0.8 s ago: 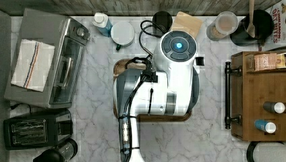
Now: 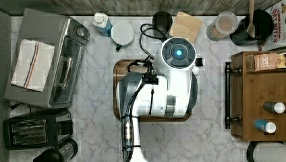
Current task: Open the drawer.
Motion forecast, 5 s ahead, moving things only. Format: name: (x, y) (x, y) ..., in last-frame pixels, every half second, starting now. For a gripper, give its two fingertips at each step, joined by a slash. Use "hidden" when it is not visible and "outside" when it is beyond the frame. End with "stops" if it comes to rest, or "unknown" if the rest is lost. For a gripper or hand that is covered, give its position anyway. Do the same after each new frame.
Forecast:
wooden drawer with black handle: (261, 95) (261, 95) (261, 95) (261, 95) (261, 95) (261, 95) (261, 95) (261, 95) (261, 95) (259, 95) (252, 95)
gripper: (171, 82)/(154, 68) (179, 91)/(158, 86) (209, 87)/(188, 84) (233, 86)/(212, 84) (231, 85)/(211, 87) (234, 86)/(214, 88) (234, 85)/(214, 85) (239, 87)/(219, 86) (232, 96)/(214, 92) (231, 96)/(213, 94) (222, 95)/(205, 96)

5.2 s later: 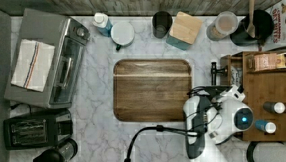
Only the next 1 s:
wooden drawer with black handle: (248, 95) (229, 95) (218, 95)
gripper: (217, 95)/(200, 95) (194, 93)/(177, 91) (187, 94)/(169, 93)

